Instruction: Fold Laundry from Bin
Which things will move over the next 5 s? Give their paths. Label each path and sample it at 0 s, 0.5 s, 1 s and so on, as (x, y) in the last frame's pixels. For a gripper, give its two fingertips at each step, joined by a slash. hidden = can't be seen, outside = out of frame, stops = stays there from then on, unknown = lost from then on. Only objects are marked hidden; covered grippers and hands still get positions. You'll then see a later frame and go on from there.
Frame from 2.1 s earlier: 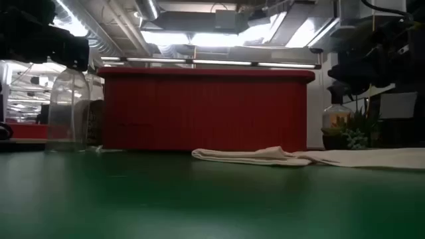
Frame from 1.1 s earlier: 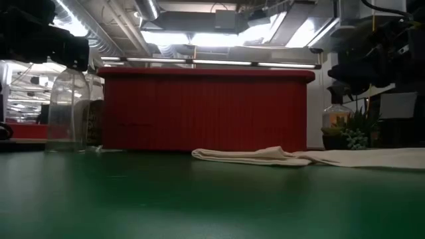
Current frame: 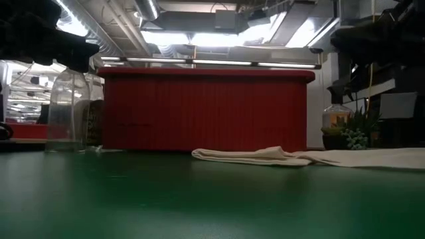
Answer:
left gripper: (100, 48)/(86, 72) (102, 51)/(84, 75) (104, 54)/(83, 79) stops
right gripper: (330, 41)/(333, 33) (321, 44)/(325, 35) (313, 47)/(317, 37) (300, 43)/(305, 31) (285, 35)/(291, 19) (238, 64)/(244, 56) (230, 91)/(238, 84) (232, 112)/(240, 105) (230, 118)/(238, 112) (228, 118)/(236, 112) (227, 117)/(234, 112)

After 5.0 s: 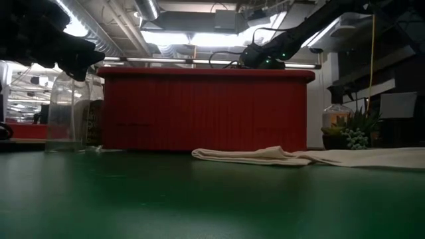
pink shirt with tag: hidden hidden hidden hidden (212, 83) (208, 66) (200, 40) (235, 31) (270, 22) (273, 20) (282, 20)
left gripper: (105, 55)/(82, 80) (105, 55)/(82, 80) (105, 55)/(82, 80) (105, 52)/(83, 79) (106, 46)/(84, 74) (104, 5)/(80, 46) (106, 3)/(82, 44) outside outside outside outside
right gripper: (227, 117)/(234, 112) (226, 114)/(229, 111) (225, 113)/(228, 111) (221, 95)/(224, 93) (213, 54)/(216, 51) (208, 20)/(211, 17) outside outside outside outside outside

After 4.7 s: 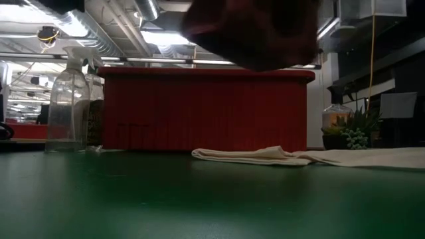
pink shirt with tag: (256, 23) (299, 19) (267, 23) (277, 48) (286, 73) (291, 96) (271, 112) (241, 130) (221, 141) (212, 147) (203, 153)
left gripper: outside outside outside outside outside outside (201, 12)/(195, 19) (174, 36)/(166, 43) (138, 64)/(127, 72) (107, 92)/(96, 102) (76, 121)/(65, 131)
right gripper: outside outside outside outside outside outside (279, 39)/(290, 38) (263, 56)/(281, 43) (249, 70)/(268, 56) (258, 93)/(284, 75) (267, 117)/(300, 95)

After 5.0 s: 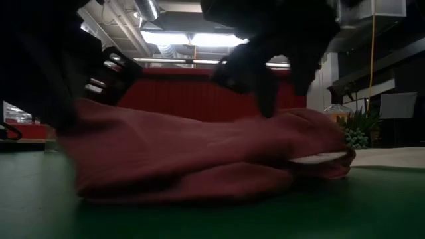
pink shirt with tag: (203, 153) (186, 153) (179, 153) (178, 153) (176, 155) (184, 156) (198, 156) (215, 158) (242, 166) (252, 169) (255, 169)
left gripper: (76, 121)/(65, 131) (55, 119)/(44, 130) (47, 118)/(35, 129) (44, 119)/(32, 131) (40, 120)/(28, 132) (41, 121)/(28, 132) (43, 120)/(30, 131) (63, 114)/(49, 126) (151, 85)/(135, 100) (169, 83)/(147, 100) (150, 92)/(129, 106)
right gripper: (267, 117)/(300, 95) (271, 81)/(302, 58) (246, 89)/(269, 75) (231, 110)/(249, 104) (236, 122)/(255, 117) (259, 125)/(280, 122) (294, 120)/(318, 121) (332, 116)/(358, 118) (384, 114)/(403, 112) (403, 110)/(420, 107) (405, 113)/(422, 109)

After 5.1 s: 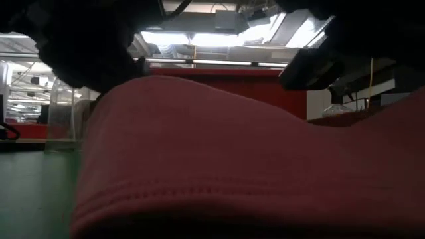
pink shirt with tag: (256, 169) (272, 146) (293, 144) (302, 143) (305, 143) (315, 145) (321, 151) (322, 153) (326, 159) (321, 161) (315, 159)
left gripper: (147, 93)/(126, 106) (189, 58)/(159, 76) outside outside outside (166, 102)/(126, 113) (190, 130)/(162, 140) (187, 141)/(154, 157) (192, 149)/(150, 174) (188, 148)/(148, 171) (184, 137)/(153, 160)

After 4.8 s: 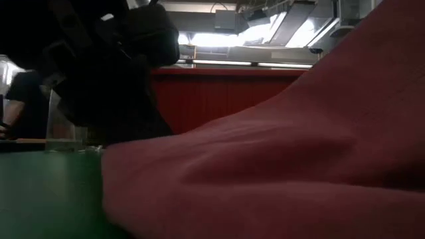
pink shirt with tag: (315, 159) (315, 159) (315, 159) (313, 158) (305, 153) (310, 153) (335, 156) (321, 127) (255, 60) (185, 20) (175, 28)
left gripper: (181, 145)/(143, 166) (189, 126)/(168, 150) (197, 108)/(194, 135) (201, 140)/(183, 157) (179, 154)/(157, 176) (170, 171)/(154, 186) (191, 154)/(174, 171) (173, 105)/(158, 120) (149, 37)/(136, 48) outside outside

